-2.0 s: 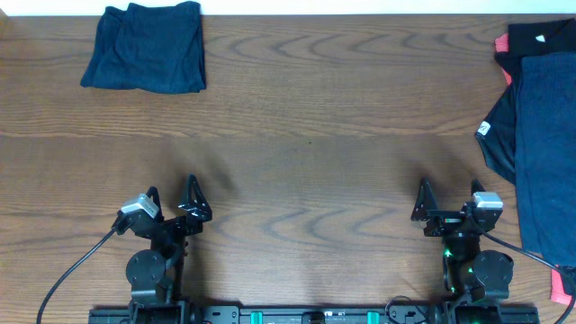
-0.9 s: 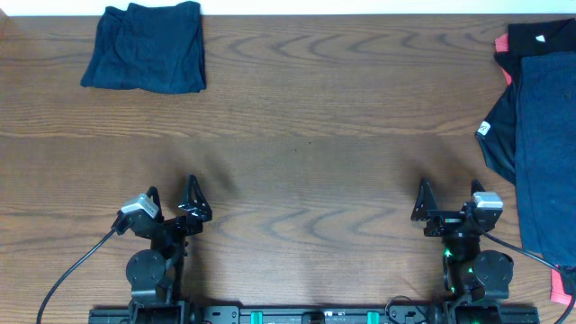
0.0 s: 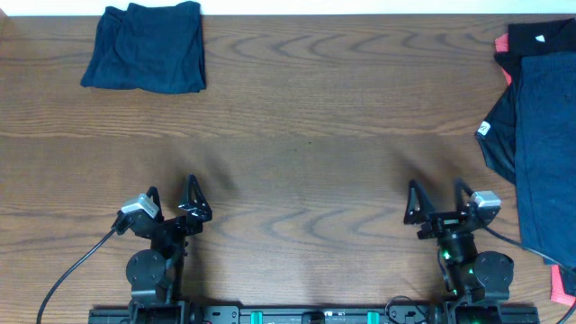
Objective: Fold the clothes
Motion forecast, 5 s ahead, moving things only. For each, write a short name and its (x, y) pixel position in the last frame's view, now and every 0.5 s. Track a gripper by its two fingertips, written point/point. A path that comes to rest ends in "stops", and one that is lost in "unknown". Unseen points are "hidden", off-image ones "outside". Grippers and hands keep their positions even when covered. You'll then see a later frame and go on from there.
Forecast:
robot's right gripper: (412, 182)/(452, 180) (393, 193)/(422, 184) (411, 170)/(453, 157) (463, 74)/(519, 80) (494, 61)/(546, 62) (512, 81)/(556, 79) (518, 92)/(555, 89) (515, 95)/(549, 93) (521, 95)/(541, 94) (526, 94)/(535, 94) (531, 94)/(531, 94)

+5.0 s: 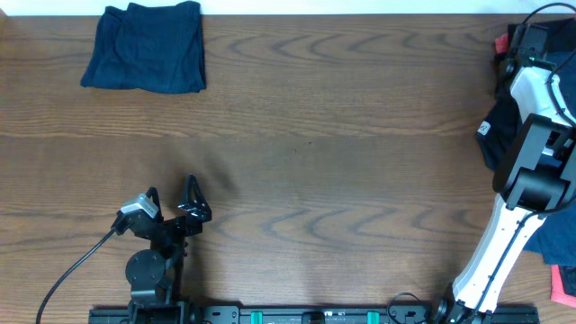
robot's right gripper: (531, 94)/(531, 94) (537, 83)/(537, 83) (540, 78)/(540, 78) (529, 74)/(535, 76) (515, 63)/(535, 69) (488, 74)/(508, 78) (495, 70)/(513, 75) (501, 69)/(517, 74) (503, 72)/(517, 76) (512, 75)/(512, 75) (521, 71)/(521, 71)

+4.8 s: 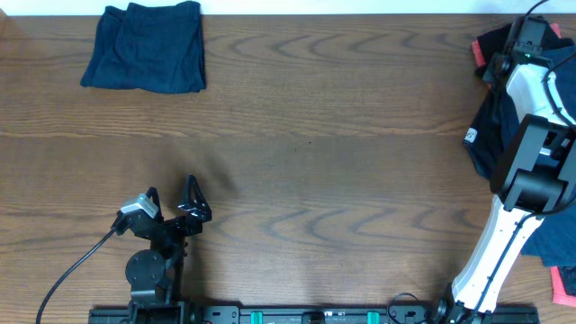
robot's right gripper: (514, 75)/(514, 75) (531, 64)/(531, 64) (530, 67)/(530, 68) (528, 66)/(531, 67) (527, 65)/(532, 66) (522, 62)/(531, 65) (512, 63)/(527, 68) (498, 56)/(516, 62) (495, 61)/(514, 66) (498, 66)/(515, 71) (508, 70)/(515, 72)

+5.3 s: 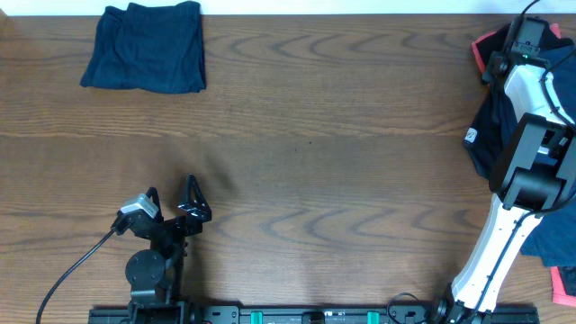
navy blue shorts: (543, 157) (543, 157) (544, 157) (545, 157) (548, 156) (553, 155) (508, 148) (444, 139) (380, 129) (347, 140) (346, 142)
robot's right gripper: (513, 71)/(513, 71) (517, 69)/(517, 69) (522, 67)/(525, 67) (529, 63)/(532, 64) (530, 64)/(530, 64) (540, 56)/(540, 56) (504, 25)/(504, 25) (352, 45)/(352, 45) (261, 122)/(261, 122) (244, 152)/(244, 152) (309, 110)/(338, 105)

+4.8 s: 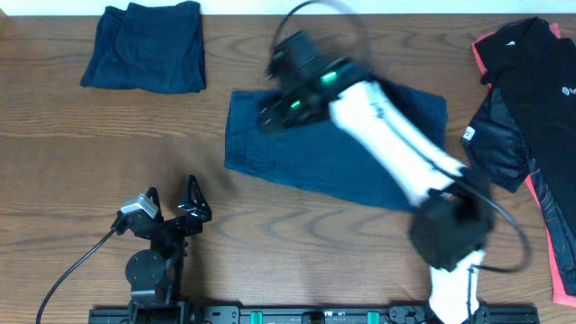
robot's right gripper: (264, 122)/(298, 114) (408, 116)/(409, 116) (463, 145)/(463, 145) (465, 141)/(465, 141) (464, 142)/(464, 142) (470, 145)/(470, 145) (509, 167)/(509, 167) (555, 167)/(555, 167) (493, 98)/(534, 115) (422, 138)/(461, 153) (415, 152)/(452, 167)

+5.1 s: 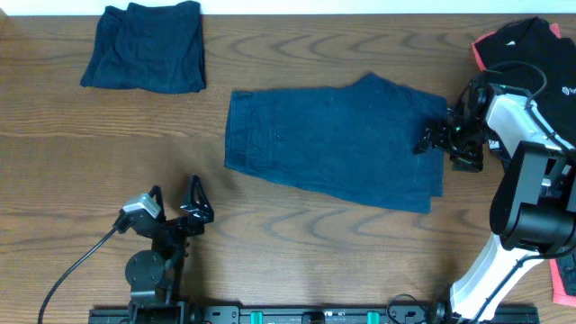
navy blue shorts: (346, 142) (346, 142) (346, 142) (346, 142) (346, 142) (346, 142) (346, 142) (345, 143) (325, 149) (310, 152) (316, 154)
robot's left gripper: (160, 187)/(196, 176) (160, 165)/(207, 160) (187, 143)/(227, 137) (214, 141)/(246, 139) (220, 136)/(251, 134) (226, 140)/(255, 137) (235, 145)/(254, 142) (243, 151)/(243, 150) (218, 155)/(219, 154) (216, 133)/(216, 133) (252, 132)/(253, 133)
robot's right gripper: (415, 152)/(452, 167) (415, 152)/(452, 168) (422, 134)/(461, 151) (422, 148)/(470, 155) (411, 173)/(458, 176) (410, 172)/(458, 175) (410, 174)/(458, 177) (410, 174)/(457, 177) (409, 169)/(457, 173) (385, 158)/(415, 164) (355, 172)/(380, 178)

